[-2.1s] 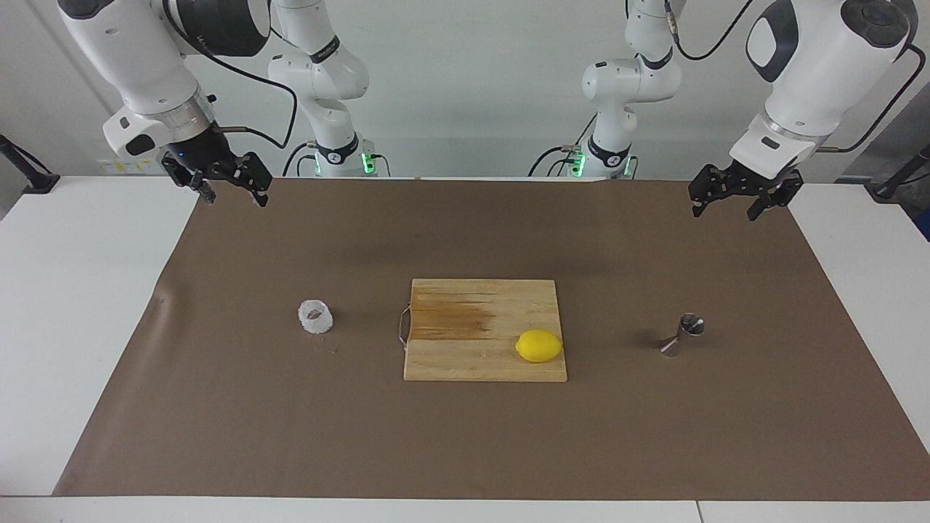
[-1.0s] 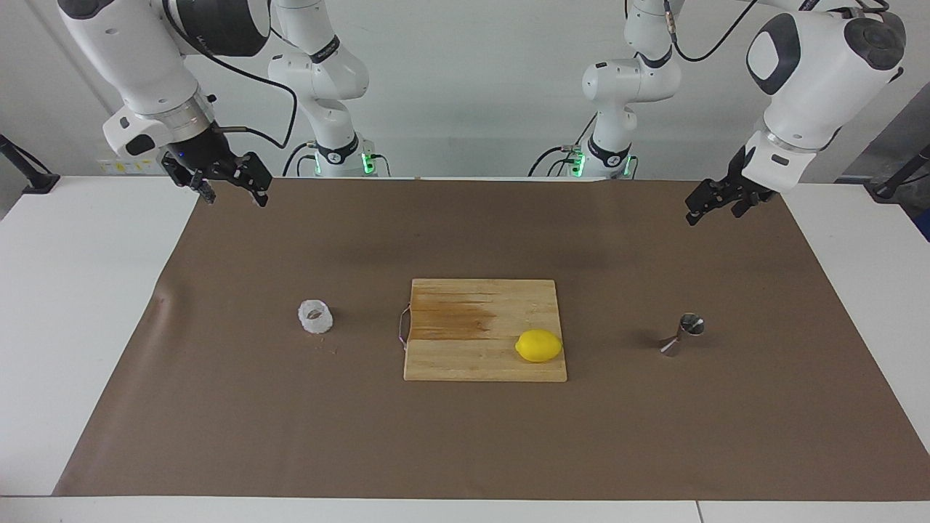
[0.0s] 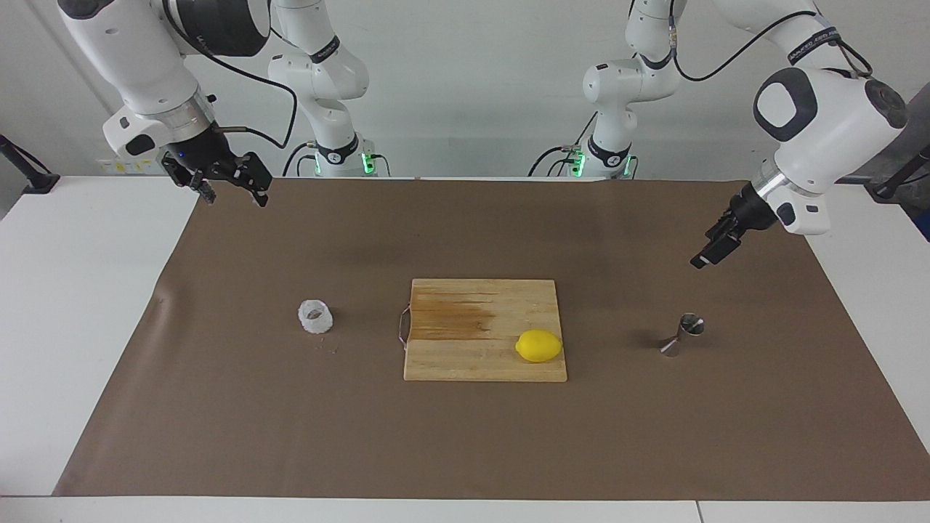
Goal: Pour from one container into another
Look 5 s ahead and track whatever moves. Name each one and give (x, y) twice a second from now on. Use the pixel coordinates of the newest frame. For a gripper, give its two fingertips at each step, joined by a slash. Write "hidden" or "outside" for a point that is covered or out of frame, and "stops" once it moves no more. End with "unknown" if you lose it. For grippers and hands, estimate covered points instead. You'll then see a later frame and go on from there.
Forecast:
robot's left gripper: (704, 275)/(705, 245) (720, 301)/(694, 268) (735, 314)/(692, 287) (723, 324)/(680, 302) (716, 331)/(674, 311) (714, 332)/(672, 312) (711, 333)/(668, 312) (704, 333)/(674, 319) (701, 333)/(677, 321) (700, 333)/(678, 323) (713, 336)/(689, 325)

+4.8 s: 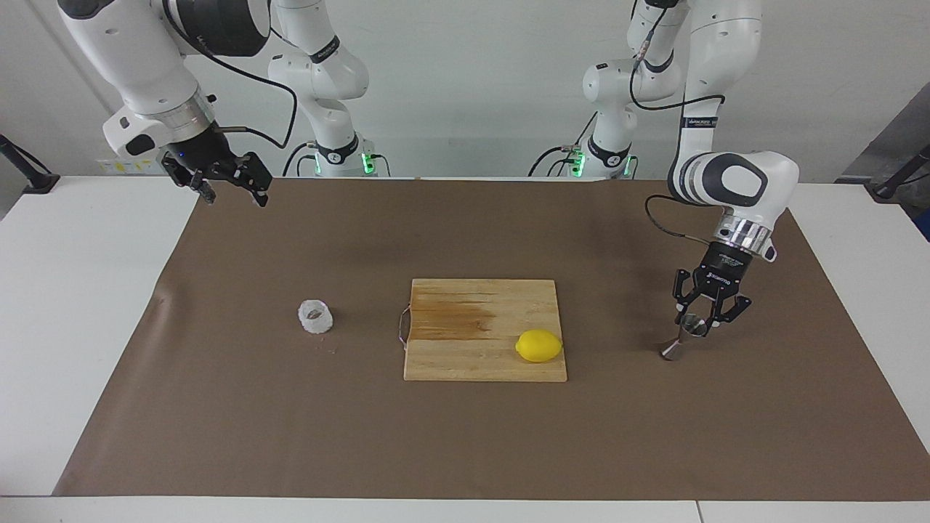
metal jigger: (683, 337) (687, 338) (575, 308) (502, 286) (475, 292) (465, 303) (455, 314) stops
robot's left gripper: (713, 337)/(689, 326) (672, 325)/(648, 311) (576, 306)/(556, 292) (516, 287)/(496, 274) (476, 302)/(458, 289) (468, 316)/(450, 303) (465, 314)/(448, 303) (465, 314)/(448, 303) (466, 315)/(450, 305) (469, 317)/(451, 306) (478, 318)/(447, 299)

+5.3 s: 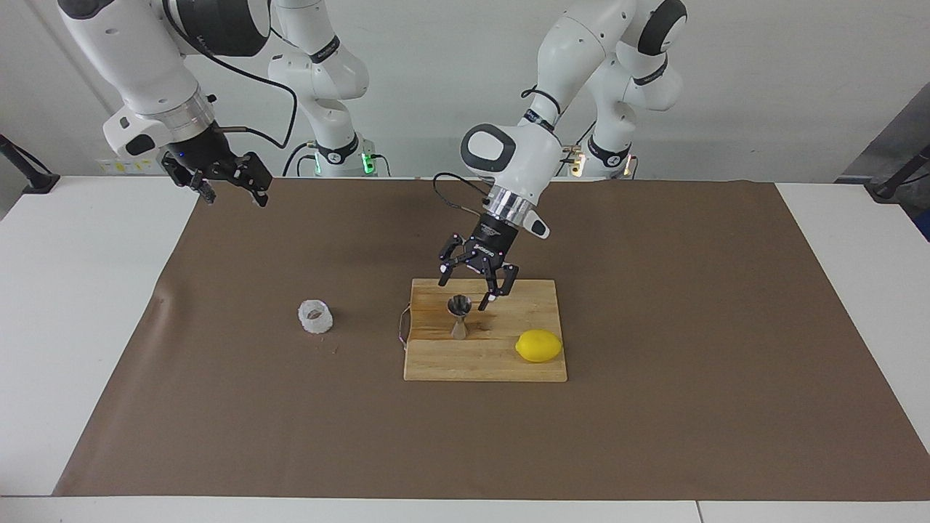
small translucent white cup: (315, 317) (315, 317) (315, 317) (315, 317) (315, 317) (315, 317) (315, 317) (315, 317) (316, 317) (331, 314) (365, 302)
robot's left gripper: (480, 309)/(443, 286) (486, 309)/(450, 284) (501, 324)/(469, 290) (505, 320)/(489, 284) (541, 318)/(543, 288) (582, 314)/(603, 289) (632, 295)/(670, 282) (663, 279)/(707, 273) (678, 246)/(727, 244) (683, 237)/(732, 233) (676, 215)/(724, 213)
robot's right gripper: (213, 199)/(262, 202) (210, 194)/(261, 187) (190, 220)/(240, 198) (216, 262)/(253, 231) (243, 313)/(269, 277) (279, 333)/(296, 296) (309, 336)/(321, 299) (317, 338)/(327, 302) (320, 336)/(328, 310) (333, 332)/(339, 313) (371, 319)/(379, 298)

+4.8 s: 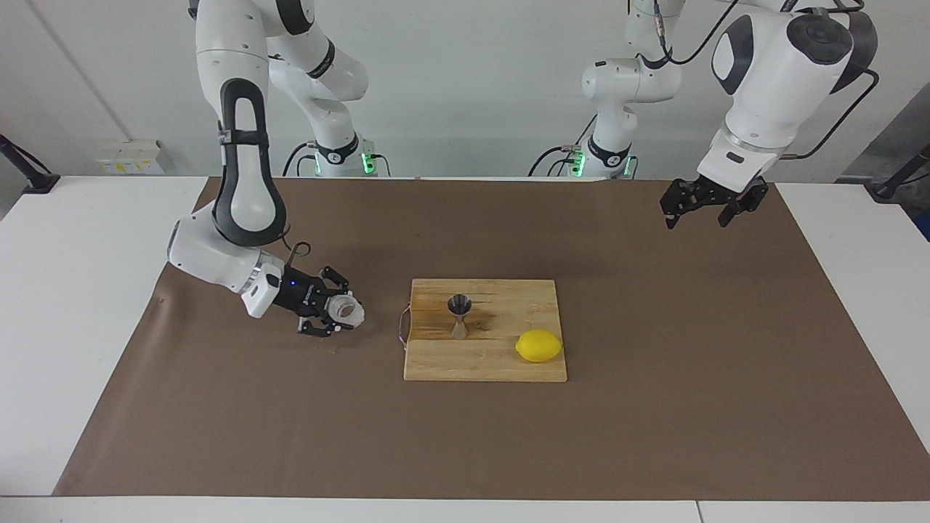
small translucent white cup: (346, 311) (385, 292) (404, 288) (436, 289) (442, 289) (439, 291) (439, 292) stops
robot's left gripper: (673, 225)/(721, 223) (683, 214)/(730, 211) (687, 208)/(734, 206) (689, 208)/(736, 206) (700, 209)/(747, 205) stops
robot's right gripper: (352, 329)/(358, 308) (385, 311)/(394, 291) (411, 305)/(420, 286) (426, 309)/(436, 292) (431, 309)/(437, 293) (426, 311)/(433, 296) (426, 315)/(431, 301) (428, 317)/(431, 303) stops

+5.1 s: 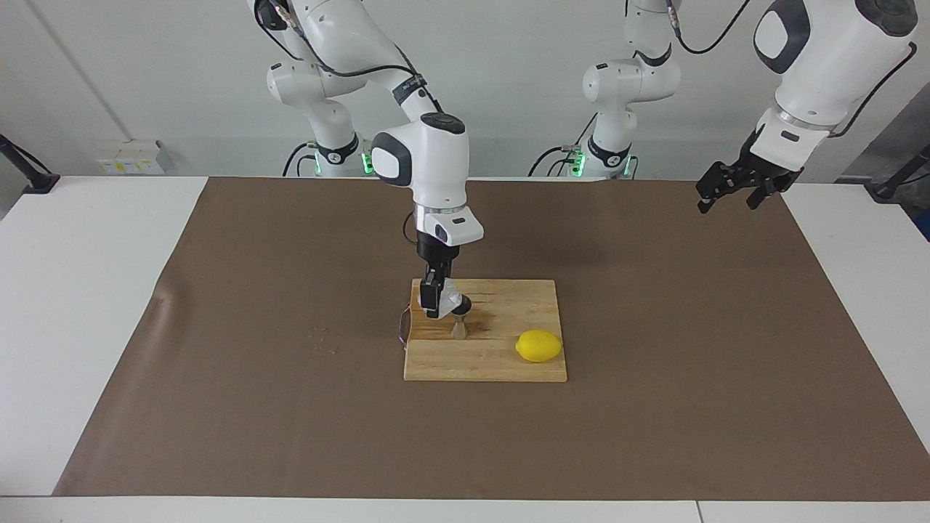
small translucent white cup: (443, 298) (443, 298) (423, 302) (373, 315) (338, 319) (324, 320) stops
robot's right gripper: (433, 318)/(439, 304) (432, 316)/(440, 302) (414, 322)/(422, 305) (367, 337)/(374, 318) (340, 340)/(347, 322) (324, 339)/(331, 322) (321, 343)/(333, 316) (323, 330)/(339, 296) (311, 307)/(332, 271) (294, 266)/(330, 237) (285, 224)/(331, 212)

